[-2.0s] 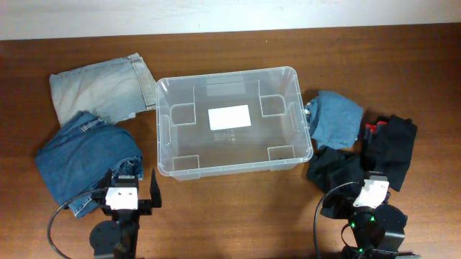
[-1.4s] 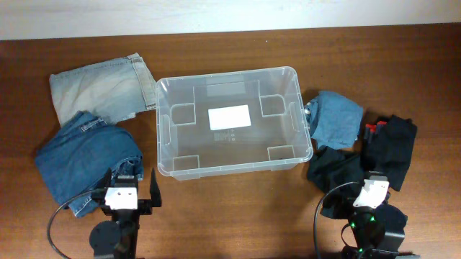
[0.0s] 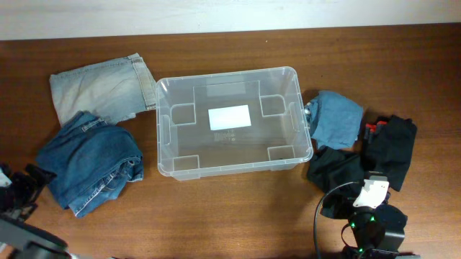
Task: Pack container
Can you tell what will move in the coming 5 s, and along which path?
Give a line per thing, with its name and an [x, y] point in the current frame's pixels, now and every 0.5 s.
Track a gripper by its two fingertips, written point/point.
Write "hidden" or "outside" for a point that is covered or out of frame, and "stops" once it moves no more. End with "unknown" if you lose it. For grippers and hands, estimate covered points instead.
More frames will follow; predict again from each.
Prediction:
dark blue folded jeans: [89, 163] [91, 163] [107, 158] [59, 104] [167, 76] [226, 90] [251, 107] [252, 114] [252, 118] [235, 125] [235, 125]
robot's left gripper: [38, 206]/[56, 177] [60, 183]/[69, 167] [84, 171]/[84, 169] [27, 109]/[30, 107] [162, 63]/[166, 62] [246, 86]/[250, 85] [246, 95]/[250, 94] [257, 106]/[260, 104] [239, 110]/[248, 108] [158, 92]/[180, 83] [218, 109]/[226, 113]

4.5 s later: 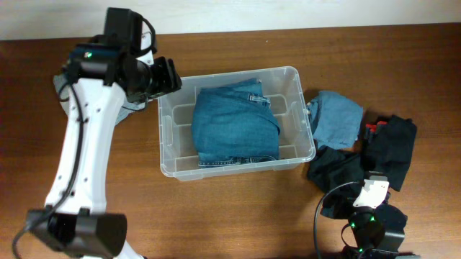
light blue folded jeans: [106, 93] [106, 93] [106, 93] [106, 93] [106, 93] [106, 93] [109, 94] [105, 88] [132, 62] [246, 76] [264, 98]
robot's left gripper: [158, 92]/[180, 83] [218, 109]/[226, 113] [214, 115]/[220, 120] [73, 66]/[113, 62] [52, 127]/[73, 106] [70, 121]/[85, 101] [91, 112]/[93, 108] [85, 104]/[85, 103] [113, 31]/[114, 31] [264, 65]/[265, 66] [272, 86]/[273, 86]

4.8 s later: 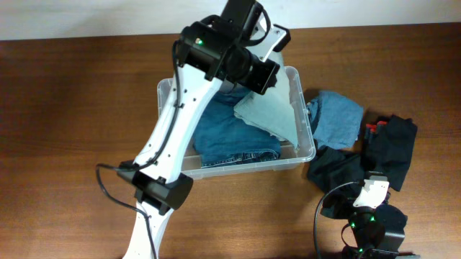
light blue folded jeans: [269, 95] [255, 101] [240, 108] [229, 119] stops
robot's left gripper: [274, 80]/[275, 80] [243, 88]/[244, 88] [213, 76]/[218, 78] [138, 55]/[180, 66] [155, 72]/[190, 76] [189, 98]/[203, 101] [162, 41]/[199, 48] [39, 38]/[94, 32] [18, 48]/[75, 39] stops
robot's right gripper: [329, 176]/[365, 179] [329, 176]/[365, 179] [329, 176]/[365, 179] [329, 176]/[365, 179] [329, 176]/[365, 179] [329, 176]/[365, 179] [329, 176]/[365, 179] [330, 160]/[365, 159] [329, 115]/[361, 122] [389, 78]/[419, 97] [418, 122]/[438, 145]

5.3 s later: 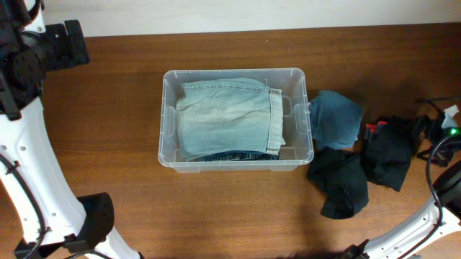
black garment with red trim: [389, 151] [390, 125] [391, 100] [333, 104] [270, 111] [208, 118] [204, 118] stops
plain black garment: [339, 181] [339, 181] [339, 181] [339, 181] [339, 181] [339, 181] [339, 181] [339, 181] [340, 170] [342, 157] [333, 138]
robot's right gripper: [398, 133]/[416, 153] [389, 145]/[392, 150] [401, 100]/[402, 101] [237, 72]/[237, 72] [189, 112]/[190, 112] [210, 114]/[222, 112] [253, 81]/[288, 81] [367, 111]/[395, 133] [337, 166]/[360, 188] [336, 184]/[337, 184] [348, 127]/[349, 127]

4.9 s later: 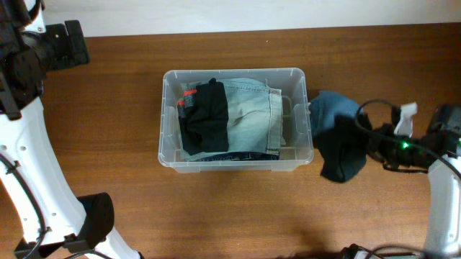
plain black garment: [343, 147] [281, 100] [259, 113] stops
small blue garment: [334, 120] [334, 120] [334, 120] [334, 120] [334, 120] [328, 121] [324, 121] [327, 106] [335, 68] [229, 96] [235, 114]
robot's right gripper: [351, 138]/[352, 138] [271, 98]/[271, 98] [255, 112]/[264, 114] [286, 67]/[323, 68] [351, 85]/[380, 100] [330, 107]/[347, 117] [325, 108]/[346, 119] [319, 126]/[319, 126] [333, 63]/[333, 63] [230, 88]/[231, 88] [239, 119]/[245, 119]

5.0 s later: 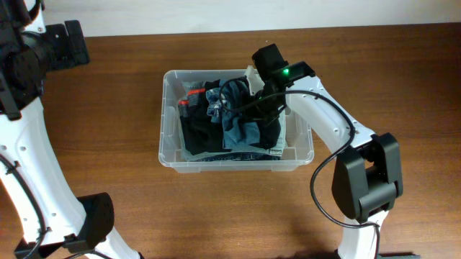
plain black garment: [257, 116] [267, 117] stops
robot's left gripper: [19, 49]/[75, 40] [19, 49]/[75, 40] [19, 49]/[75, 40] [19, 49]/[75, 40] [19, 49]/[75, 40] [19, 49]/[75, 40] [19, 49]/[75, 40] [19, 49]/[75, 40] [19, 49]/[75, 40] [19, 49]/[75, 40] outside/[60, 54]
robot's right gripper: [239, 119]/[245, 119] [243, 90]/[266, 85] [222, 121]/[222, 121] [213, 115]/[245, 102] [291, 70]/[339, 59] [438, 75]/outside [368, 147]/[410, 162] [350, 166]/[386, 178] [345, 168]/[381, 179] stops

